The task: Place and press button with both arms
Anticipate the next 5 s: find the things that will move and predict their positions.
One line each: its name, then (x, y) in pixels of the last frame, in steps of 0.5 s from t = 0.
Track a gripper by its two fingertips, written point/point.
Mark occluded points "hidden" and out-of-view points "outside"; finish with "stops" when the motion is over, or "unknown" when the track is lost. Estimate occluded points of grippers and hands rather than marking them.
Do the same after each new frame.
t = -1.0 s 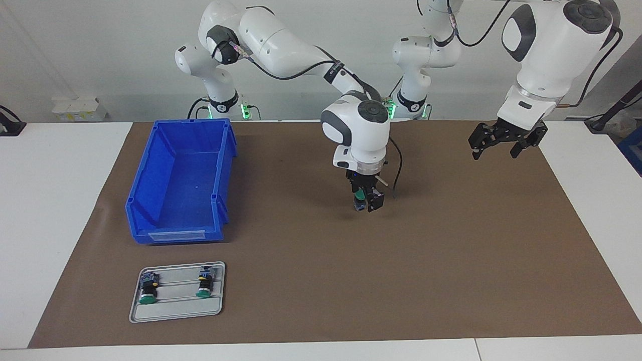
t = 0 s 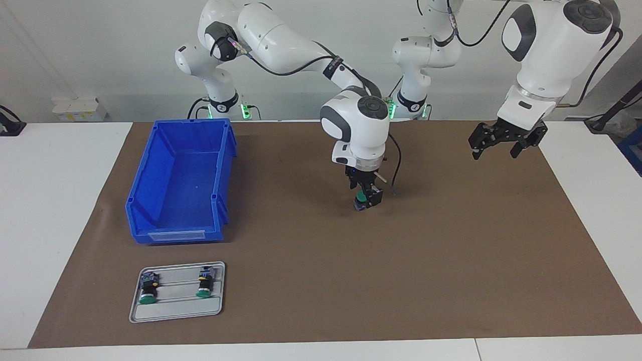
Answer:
green-capped push button: (360, 202) (360, 202) (360, 202) (360, 202) (359, 199) (351, 193) (323, 184) (257, 177) (215, 178) (189, 193) (182, 208)
robot's right gripper: (353, 189)/(368, 207) (354, 188)/(369, 206) (353, 190)/(367, 207) (353, 193)/(366, 207) (358, 195)/(365, 203) (346, 187)/(354, 195) (305, 178)/(316, 185) (250, 171)/(262, 175) (205, 172)/(219, 174) (175, 190)/(188, 189) (174, 206)/(187, 205)

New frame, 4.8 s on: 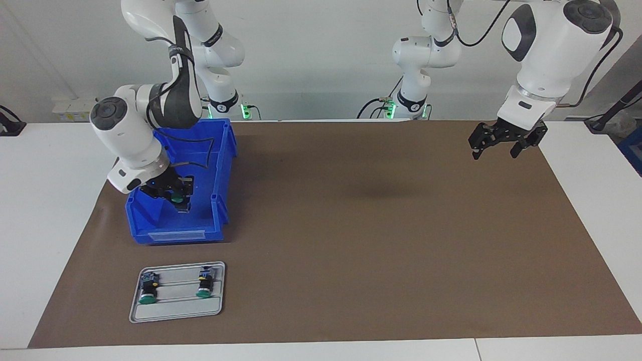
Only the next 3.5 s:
green-capped push button: (181, 204) (183, 214) stops
robot's right gripper: (174, 200)/(188, 199) (176, 214)/(189, 212) (180, 218)/(193, 216) (168, 218)/(195, 214) (166, 185)/(197, 185) (162, 151)/(195, 154) (154, 144)/(190, 147) (157, 144)/(192, 148)

